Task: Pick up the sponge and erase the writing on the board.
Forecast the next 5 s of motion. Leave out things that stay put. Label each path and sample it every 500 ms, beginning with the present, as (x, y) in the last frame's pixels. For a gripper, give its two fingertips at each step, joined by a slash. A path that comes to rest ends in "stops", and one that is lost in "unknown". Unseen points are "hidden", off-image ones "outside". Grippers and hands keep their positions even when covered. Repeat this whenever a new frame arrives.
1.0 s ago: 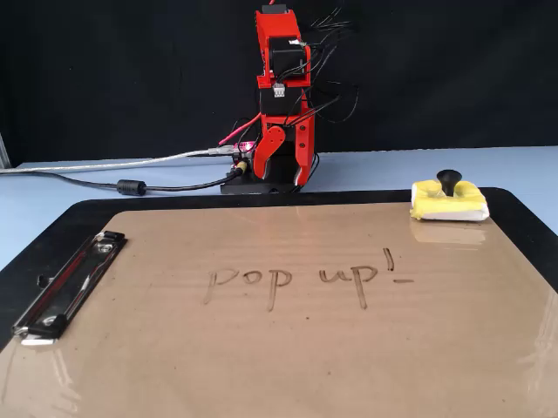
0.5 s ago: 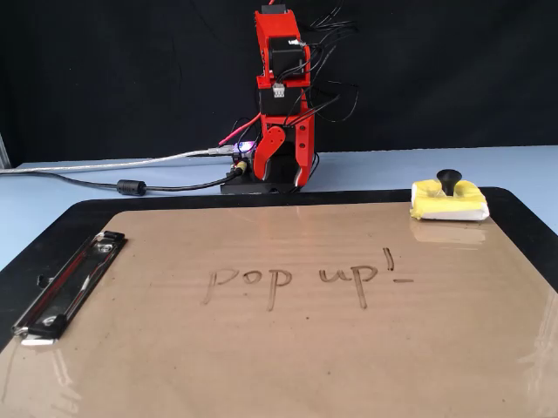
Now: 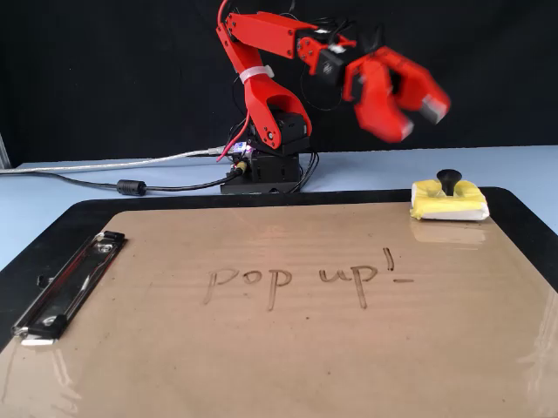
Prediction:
yellow and white sponge with black knob: (449, 200) (449, 200) (449, 200) (449, 197) (434, 207) (282, 253) (201, 288) (222, 261) (250, 244) (269, 238) (278, 279)
red robot gripper: (405, 134)/(442, 115) (474, 127)/(487, 123) (470, 176)/(478, 168) (460, 189)/(468, 180) (445, 202)/(455, 195) (270, 249)/(293, 249) (176, 286)/(194, 289) (200, 260)/(216, 262) (233, 246)/(248, 248) (256, 241)/(270, 241) (265, 281)/(282, 282)

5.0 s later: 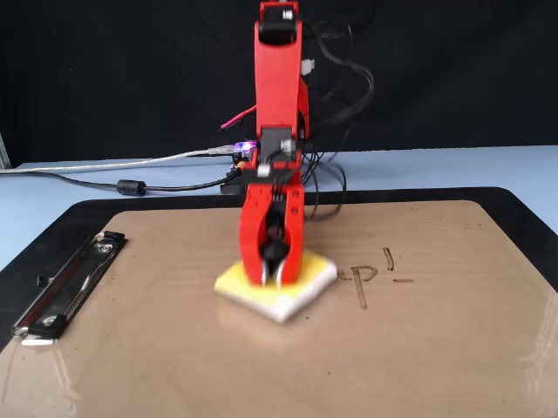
yellow and white sponge with black knob: (276, 281) (313, 243) (334, 228) (373, 262) (380, 252) (364, 230) (358, 276) (404, 217) (450, 215) stops
red robot gripper: (262, 283)/(279, 284) (309, 249)/(324, 248) (336, 234)/(349, 232) (379, 267)/(394, 262) (388, 258)/(403, 252) (370, 238)/(385, 233) (363, 282)/(378, 279) (415, 224)/(429, 216) (465, 219)/(478, 208) (434, 215)/(464, 197) (323, 181)/(363, 177)

